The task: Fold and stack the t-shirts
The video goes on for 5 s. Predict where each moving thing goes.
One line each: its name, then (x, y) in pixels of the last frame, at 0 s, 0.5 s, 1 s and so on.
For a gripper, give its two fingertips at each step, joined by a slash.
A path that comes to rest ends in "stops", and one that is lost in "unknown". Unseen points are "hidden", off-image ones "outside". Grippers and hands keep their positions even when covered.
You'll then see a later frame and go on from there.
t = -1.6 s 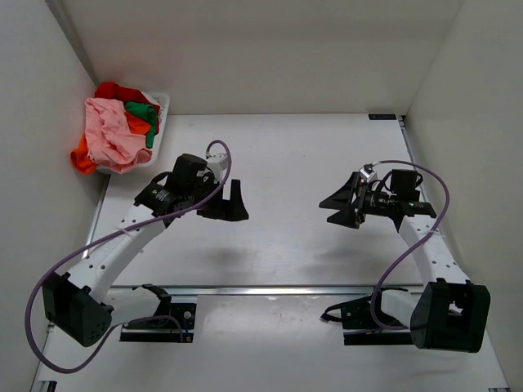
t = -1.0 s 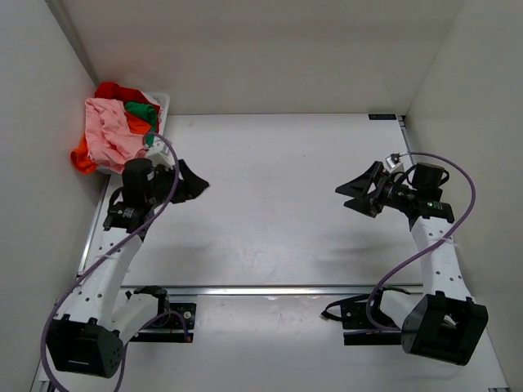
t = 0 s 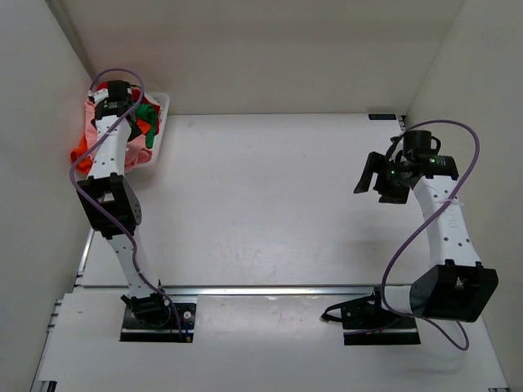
pink t-shirt: (113, 136) (121, 131) (172, 129) (242, 177) (244, 216) (244, 216) (244, 216) (244, 216) (241, 205) (235, 197) (229, 198)
robot's left gripper: (114, 149)/(128, 140) (133, 151)/(134, 151) (177, 71)/(177, 71) (202, 130)/(218, 118) (229, 188)/(234, 187) (200, 250)/(226, 246) (214, 251)/(237, 238) (214, 255)/(234, 242) (228, 213)/(228, 213) (196, 147)/(196, 147) (194, 161)/(194, 161)
robot's right gripper: (356, 191)/(380, 199) (356, 190)/(377, 198) (365, 186)/(381, 194) (363, 186)/(380, 193) (337, 203)/(352, 207) (321, 223)/(335, 226) (322, 223)/(335, 226) (322, 222)/(335, 225) (323, 218)/(335, 221) (308, 177)/(318, 179) (285, 150)/(297, 151)

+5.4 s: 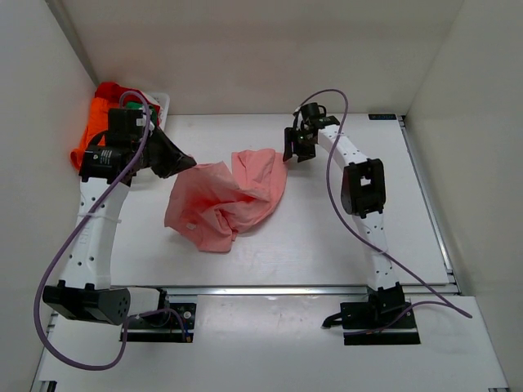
pink t-shirt: (227, 198) (222, 196) (244, 136) (235, 160) (233, 183) (248, 186) stops
robot's left gripper: (194, 162)/(194, 162) (179, 146)/(179, 146) (138, 80)/(138, 80) (93, 53)/(93, 53) (139, 66)/(139, 66) (180, 110)/(196, 100) (221, 240)/(242, 233) (235, 271)/(258, 264) (236, 268)/(253, 265) (233, 250)/(233, 250) (194, 221)/(194, 221)
robot's right gripper: (283, 161)/(297, 162) (288, 163)/(290, 163) (376, 122)/(379, 122) (431, 145)/(434, 146) (390, 147)/(393, 148) (361, 165)/(363, 165) (357, 196)/(359, 197) (357, 213)/(359, 213) (359, 212)/(362, 213) (363, 213)/(369, 214) (361, 218)/(374, 223)

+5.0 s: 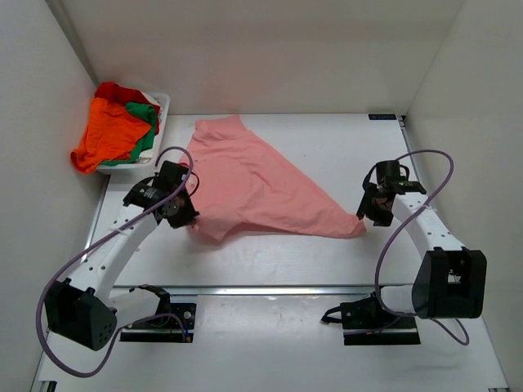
pink t-shirt: (250, 188) (248, 189) (248, 189) (248, 189) (248, 189) (251, 173) (260, 118) (282, 153) (263, 178) (264, 138) (269, 137)
robot's left gripper: (194, 221)/(194, 221) (194, 229)/(194, 229) (194, 228)/(194, 228) (194, 229)/(194, 229) (194, 231)/(194, 231) (188, 207)/(188, 207) (144, 71)/(144, 71) (126, 61)/(126, 61) (174, 56)/(174, 56) (154, 39)/(154, 39) (209, 178)/(209, 178)
robot's right gripper: (361, 218)/(374, 223) (354, 234)/(369, 240) (354, 227)/(367, 232) (351, 216)/(363, 222) (350, 211)/(359, 218) (362, 188)/(363, 189) (422, 59)/(424, 60) (446, 92)/(449, 92) (381, 84)/(384, 84) (385, 50)/(387, 51) (363, 166)/(365, 167)

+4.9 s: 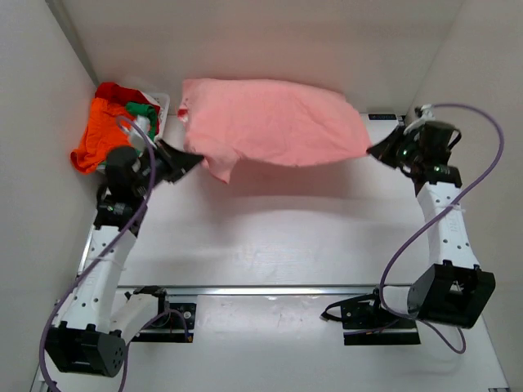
pink t-shirt: (269, 124) (270, 189) (270, 204) (271, 197) (271, 195) (271, 194) stops
robot's left gripper: (203, 156)/(203, 156) (212, 246)/(212, 246) (210, 245)/(210, 245) (202, 218)/(202, 218) (199, 212)/(199, 212) (196, 203)/(196, 203) (198, 192)/(202, 189) (183, 194)/(194, 186) (175, 231)/(188, 222) (184, 230)/(187, 229) (181, 230)/(181, 230)
robot's right gripper: (367, 149)/(369, 150) (359, 231)/(361, 232) (363, 243)/(365, 244) (372, 223)/(374, 224) (369, 217)/(371, 219) (369, 214)/(370, 215) (368, 212)/(370, 214) (376, 203)/(388, 210) (372, 224)/(384, 231) (365, 232)/(371, 235) (382, 242)/(384, 243)

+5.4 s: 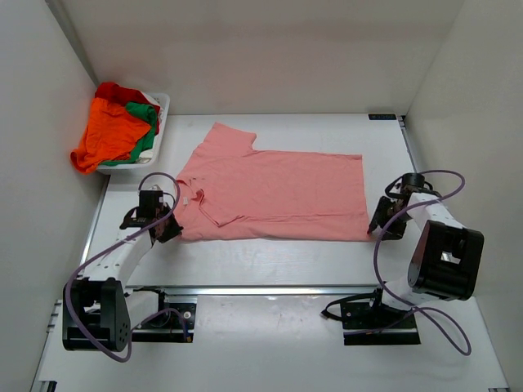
pink t-shirt: (267, 193) (272, 197) (276, 200) (278, 202) (278, 202) (278, 202) (279, 202) (278, 202) (279, 203) (281, 213) (282, 220)
robot's left gripper: (179, 232)/(179, 232) (179, 232)/(179, 232) (184, 240)/(190, 238) (192, 158)/(207, 151) (212, 130)/(225, 124) (219, 142)/(232, 137) (230, 144)/(230, 144) (228, 143)/(228, 143) (219, 150)/(219, 150) (210, 181)/(210, 181) (202, 207)/(202, 207)
robot's right gripper: (370, 232)/(382, 238) (367, 238)/(369, 239) (381, 243)/(385, 245) (373, 178)/(398, 186) (361, 163)/(383, 173) (357, 159)/(379, 169) (358, 159)/(379, 169) (365, 160)/(366, 161) (371, 163)/(373, 164) (370, 184)/(372, 185) (375, 199)/(377, 200)

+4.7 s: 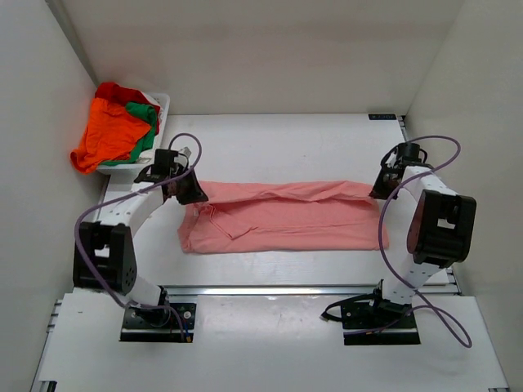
pink t-shirt: (282, 217) (282, 220) (282, 222) (281, 223) (281, 224) (284, 217) (279, 209) (264, 206) (266, 197) stops
robot's left gripper: (207, 198)/(207, 198) (201, 216)/(201, 216) (202, 219)/(202, 219) (201, 235)/(209, 232) (217, 219)/(228, 216) (227, 211)/(237, 207) (250, 152)/(259, 148) (245, 145)/(252, 141) (240, 113)/(250, 107) (223, 243)/(237, 240) (234, 270)/(248, 268)
robot's right gripper: (371, 195)/(373, 196) (378, 201)/(380, 202) (378, 208)/(380, 208) (376, 212)/(387, 216) (361, 187)/(375, 191) (339, 224)/(352, 228) (284, 255)/(295, 256) (248, 261)/(261, 260) (262, 240)/(278, 236) (301, 252)/(321, 253) (302, 259)/(319, 261)

